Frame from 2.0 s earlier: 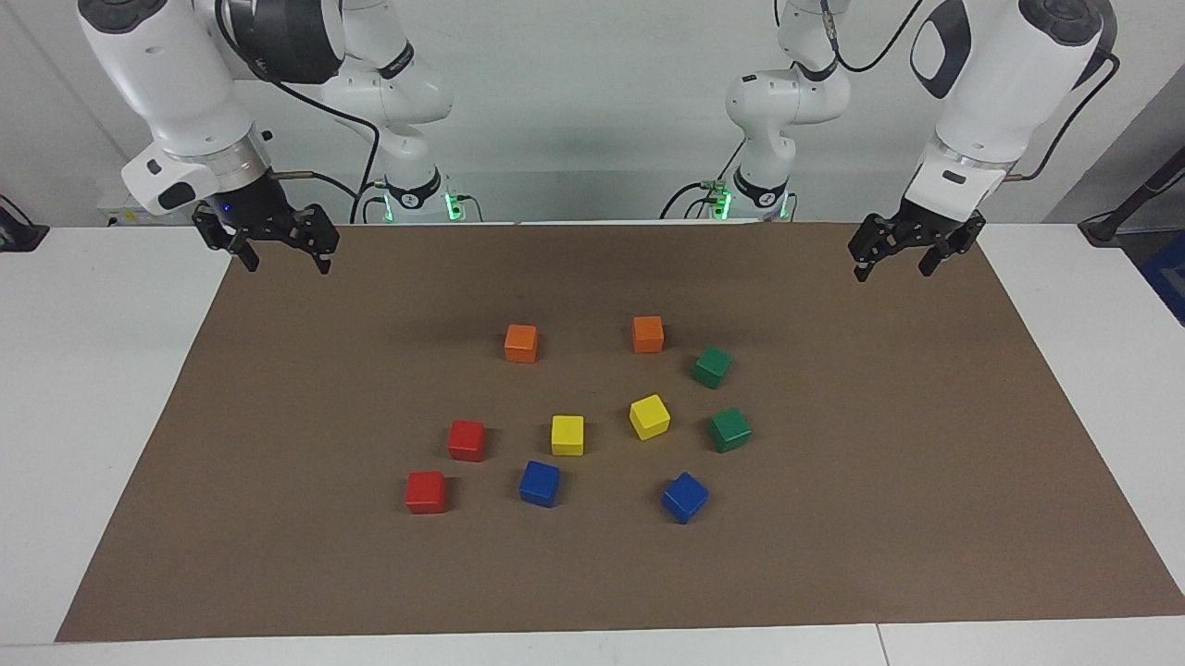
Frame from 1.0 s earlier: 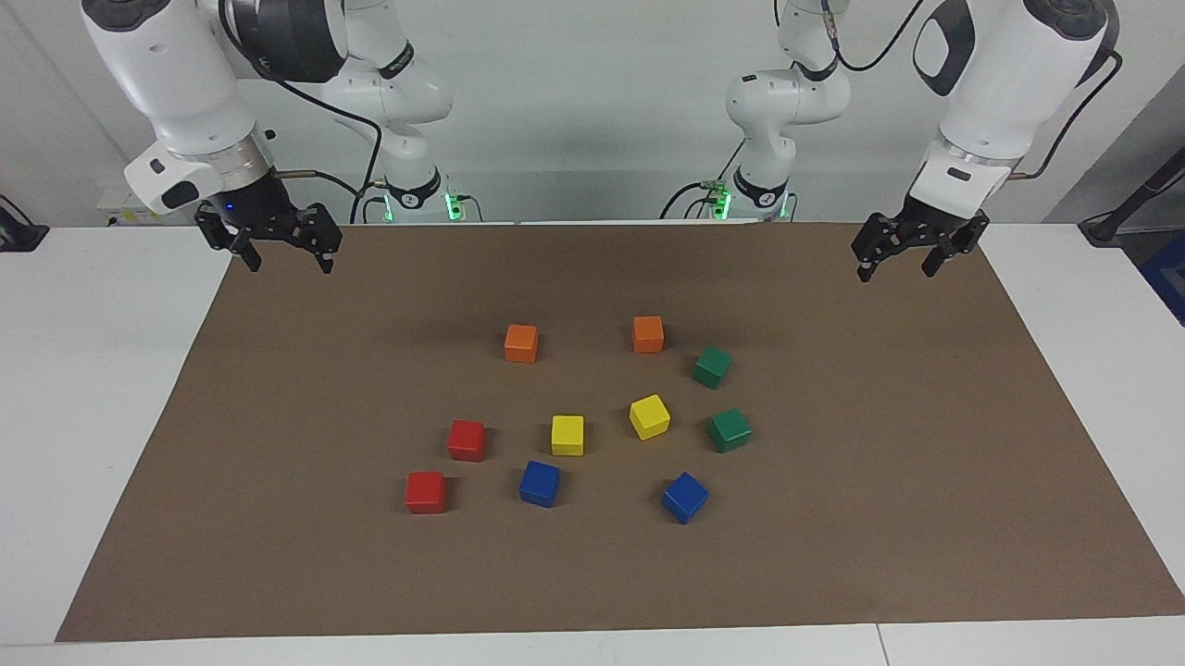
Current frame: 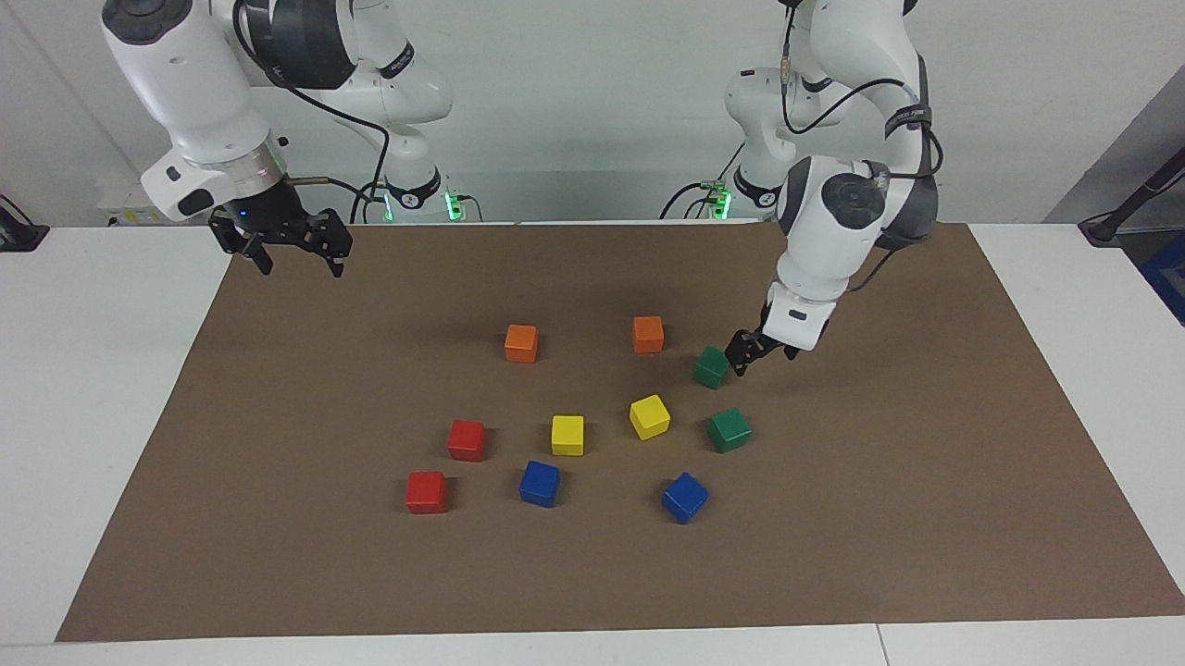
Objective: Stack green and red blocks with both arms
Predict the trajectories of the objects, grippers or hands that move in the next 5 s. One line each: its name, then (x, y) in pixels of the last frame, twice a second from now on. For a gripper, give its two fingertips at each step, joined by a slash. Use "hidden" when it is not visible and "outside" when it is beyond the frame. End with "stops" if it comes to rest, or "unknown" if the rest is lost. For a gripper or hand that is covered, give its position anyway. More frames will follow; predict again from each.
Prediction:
green block: (711, 366) (711, 366) (711, 366) (714, 365) (765, 359) (836, 387) (868, 407) stops
red block: (467, 440) (467, 440) (467, 440) (467, 440) (467, 440) (467, 440) (469, 440) (435, 432) (352, 419) (341, 431) (343, 435)
robot's left gripper: (717, 377)/(760, 358) (705, 373)/(739, 347) (703, 379)/(735, 353) (706, 385)/(732, 364) (761, 371)/(787, 361) (859, 399)/(889, 396) (860, 417)/(889, 415) (862, 421)/(912, 416) (748, 429)/(796, 411) (738, 457)/(780, 434) (722, 455)/(762, 433)
robot's right gripper: (322, 289)/(383, 296) (395, 364)/(449, 376) (417, 392)/(470, 402) (430, 421)/(482, 431) (441, 443)/(493, 450) (448, 442)/(499, 447) (458, 448)/(488, 451) (428, 438)/(458, 439) (312, 426)/(344, 426) (329, 440)/(360, 440) (329, 444)/(362, 443)

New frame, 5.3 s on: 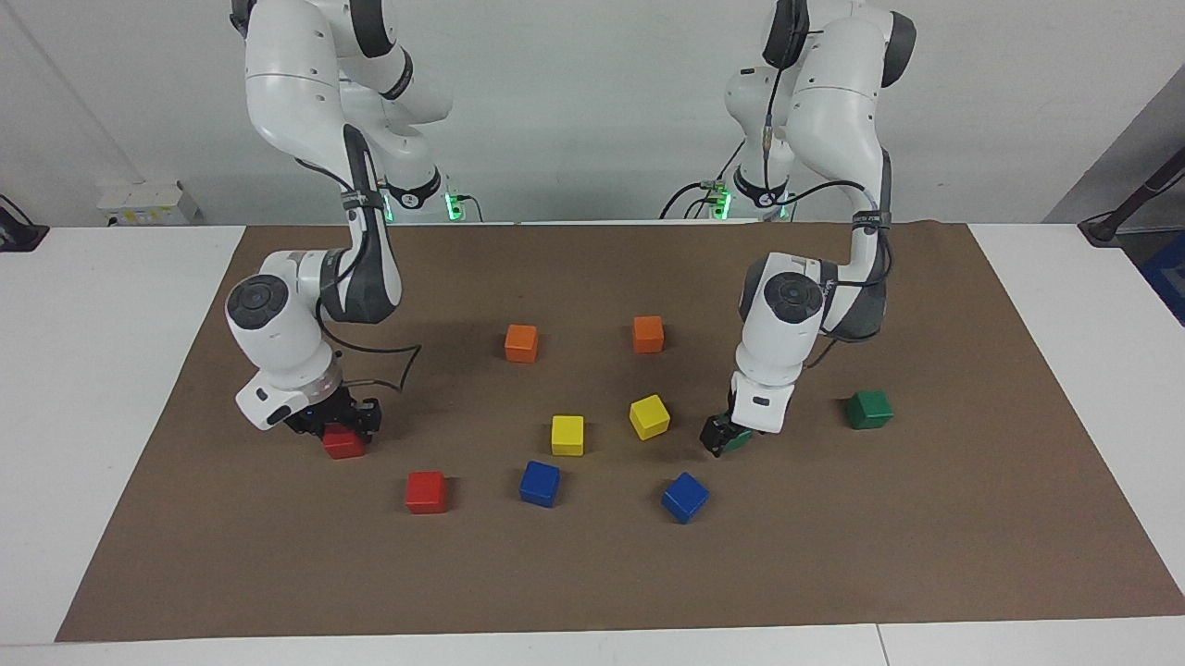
green block: (729, 429) (800, 412) (884, 398) stops
red block: (426, 492) (426, 492) (426, 492) (426, 492) (426, 492) (426, 492) (372, 459) (328, 434) (333, 436) (332, 435) (322, 432)
robot's left gripper: (716, 452)/(751, 434) (763, 432)/(790, 420) (885, 408)/(917, 403) (881, 409)/(911, 406) (875, 411)/(905, 408) (873, 412)/(903, 409) (867, 408)/(919, 406) (885, 363)/(942, 360) (875, 283)/(937, 281) stops
robot's right gripper: (321, 421)/(379, 422) (373, 452)/(432, 457) (382, 474)/(440, 478) (389, 489)/(446, 492) (397, 496)/(453, 497) (410, 501)/(444, 502) (374, 478)/(407, 477) (316, 442)/(351, 441) (329, 448)/(362, 445) (312, 444)/(345, 442) (314, 442)/(347, 441)

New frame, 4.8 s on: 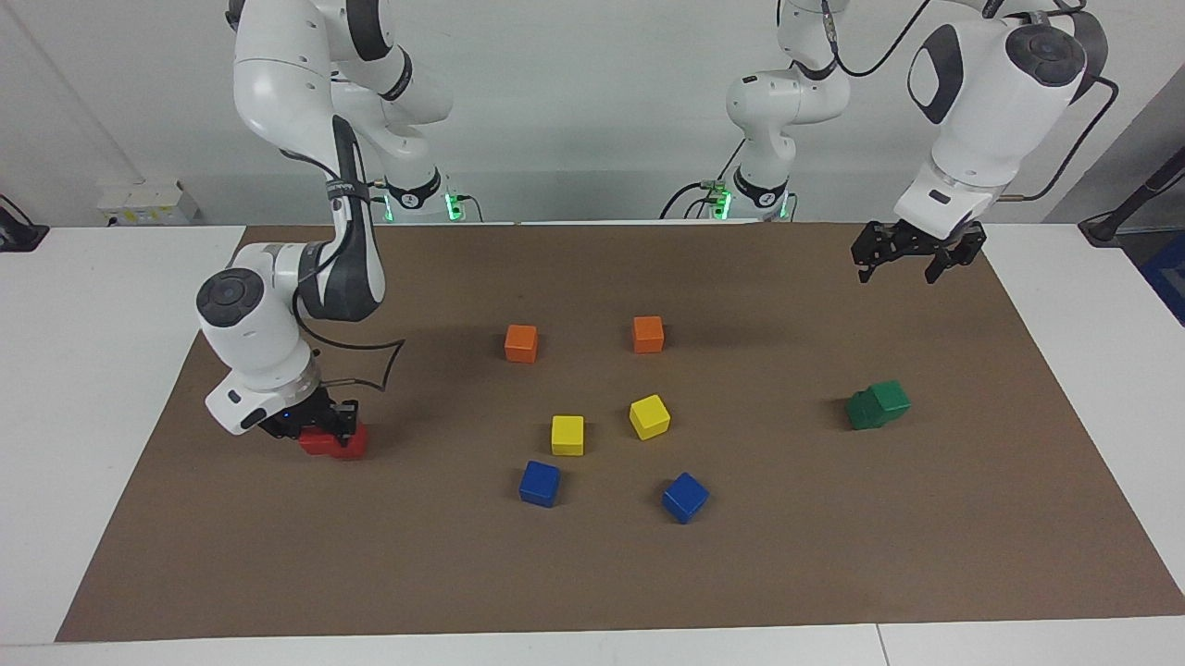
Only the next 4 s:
robot's right gripper: (313, 442)/(346, 441) (315, 440)/(347, 439) (318, 439)/(350, 437) (319, 437)/(355, 438) (305, 427)/(361, 428) (262, 339)/(328, 340) (258, 266)/(325, 267) (257, 256)/(325, 257) (245, 257)/(315, 259)

